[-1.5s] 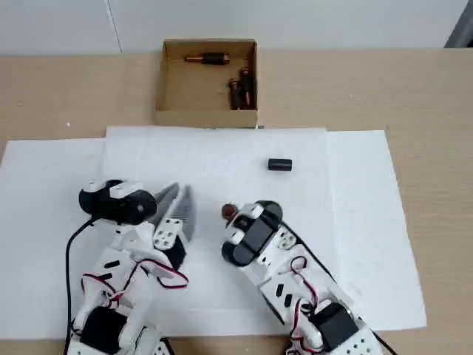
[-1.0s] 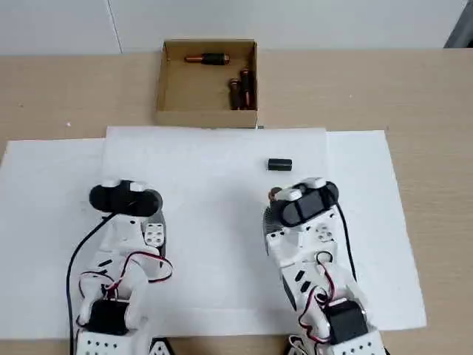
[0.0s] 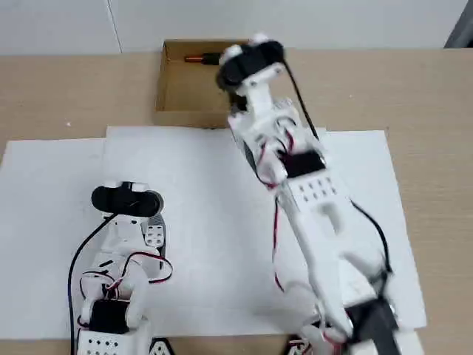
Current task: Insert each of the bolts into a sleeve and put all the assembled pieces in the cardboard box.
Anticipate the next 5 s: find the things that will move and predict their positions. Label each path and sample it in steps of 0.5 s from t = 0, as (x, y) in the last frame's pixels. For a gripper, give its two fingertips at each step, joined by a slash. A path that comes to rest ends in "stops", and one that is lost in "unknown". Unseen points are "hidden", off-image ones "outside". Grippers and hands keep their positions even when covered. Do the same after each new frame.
copper bolt assembled with black sleeve: (239, 104) hidden hidden hidden (225, 96) stops
left gripper: (146, 192)/(154, 192) (146, 192)/(154, 192) (146, 192)/(154, 192) (146, 192)/(154, 192) (146, 192)/(154, 192) (146, 192)/(154, 192) (146, 192)/(154, 192) (146, 192)/(154, 192) (146, 192)/(154, 192) (145, 192)/(154, 192) (124, 190)/(134, 190)
right gripper: (232, 108)/(245, 102) (225, 103)/(238, 97) (218, 98)/(231, 92) (222, 95)/(236, 89) (232, 104)/(244, 96) (250, 130)/(258, 120) (268, 155)/(272, 144) (280, 168)/(283, 156) (285, 160)/(288, 149) (316, 155)/(324, 146) (341, 200)/(354, 195)

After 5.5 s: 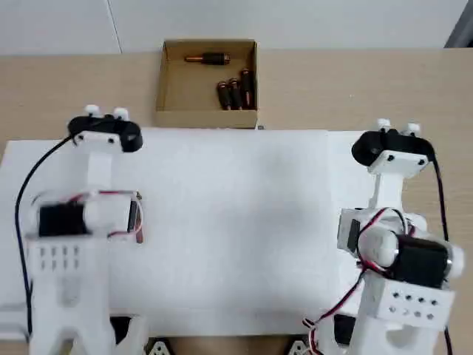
black sleeve: (359, 216) (361, 225) (364, 228) (364, 228) (364, 228) (364, 228) (364, 227) (366, 225) (367, 223) (376, 227) (383, 224)
copper bolt: (137, 220) (137, 220) (137, 220) (137, 220) (137, 220) (137, 220) (134, 219) (131, 212) (133, 197) (135, 171) (136, 151)
left gripper: (115, 198)/(129, 198) (119, 210)/(141, 214) (123, 217)/(149, 221) (126, 214)/(149, 216) (122, 209)/(139, 210) (125, 208)/(141, 210) (127, 207)/(140, 209) (128, 201)/(138, 202) (130, 184)/(140, 186) (129, 165)/(141, 167) (128, 153)/(142, 154)
right gripper: (352, 219)/(367, 218) (353, 227)/(369, 228) (355, 229)/(372, 231) (355, 229)/(372, 231) (355, 229)/(372, 231) (355, 229)/(372, 231) (355, 228)/(372, 230) (357, 226)/(374, 228) (358, 224)/(376, 226) (365, 228)/(386, 229) (371, 225)/(393, 226)

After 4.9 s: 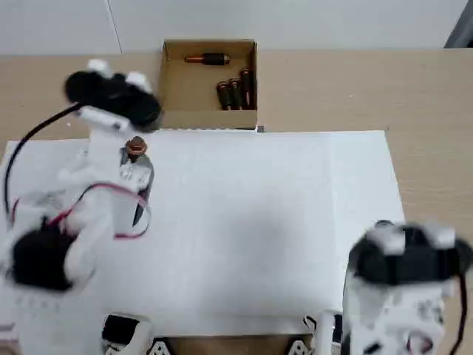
black sleeve: (384, 230) (381, 201) (302, 190) (267, 201) (231, 212) (234, 212) (234, 207) stops
copper bolt: (136, 151) hidden (139, 183) (163, 185) (186, 187) (197, 195) (198, 195) (198, 194) (197, 193) (200, 193) (206, 196)
left gripper: (128, 150)/(142, 152) (129, 163)/(143, 163) (126, 180)/(140, 182) (149, 182)/(162, 182) (171, 184)/(183, 181) (181, 191)/(194, 188) (182, 191)/(194, 189) (182, 190)/(194, 188) (181, 189)/(193, 186) (183, 190)/(196, 187) (190, 192)/(203, 189)
right gripper: (372, 231)/(394, 231) (369, 201)/(390, 202) (293, 193)/(310, 186) (259, 204)/(274, 194) (225, 216)/(237, 202) (225, 214)/(239, 200) (225, 211)/(237, 195) stops

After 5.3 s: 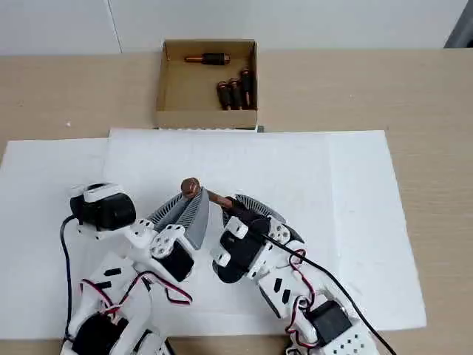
black sleeve: (234, 207) (233, 207) (233, 207) (238, 206) (260, 199) (276, 188) (267, 156) (237, 89) hidden hidden hidden
copper bolt: (207, 195) (206, 196) (222, 204) (242, 209) (261, 200) (277, 188) (274, 169) hidden hidden hidden hidden
left gripper: (191, 192)/(203, 188) (191, 192)/(203, 189) (206, 201)/(217, 200) (212, 207)/(221, 210) (169, 200)/(179, 204) (136, 195)/(147, 200) (139, 195)/(149, 203) stops
right gripper: (225, 211)/(237, 195) (224, 211)/(236, 195) (224, 211)/(237, 195) (229, 209)/(242, 195) (250, 202)/(265, 192) (266, 191)/(283, 185) (259, 159)/(275, 152) (230, 93)/(243, 86) (224, 77)/(234, 68) (222, 75)/(233, 64) (236, 66)/(250, 55)

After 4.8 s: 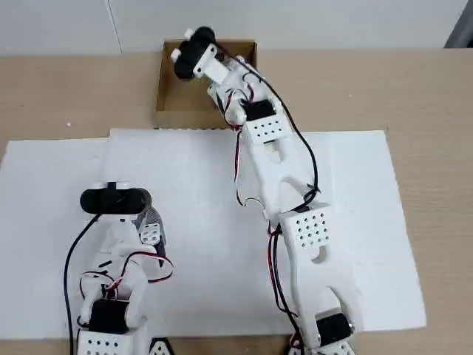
right gripper: (220, 74)/(234, 61) (259, 54)/(273, 45) (297, 34)/(313, 29) (333, 55)/(349, 53) (365, 136)/(380, 136) (338, 197)/(347, 197) (336, 218)/(344, 217) (333, 223)/(341, 221) stops

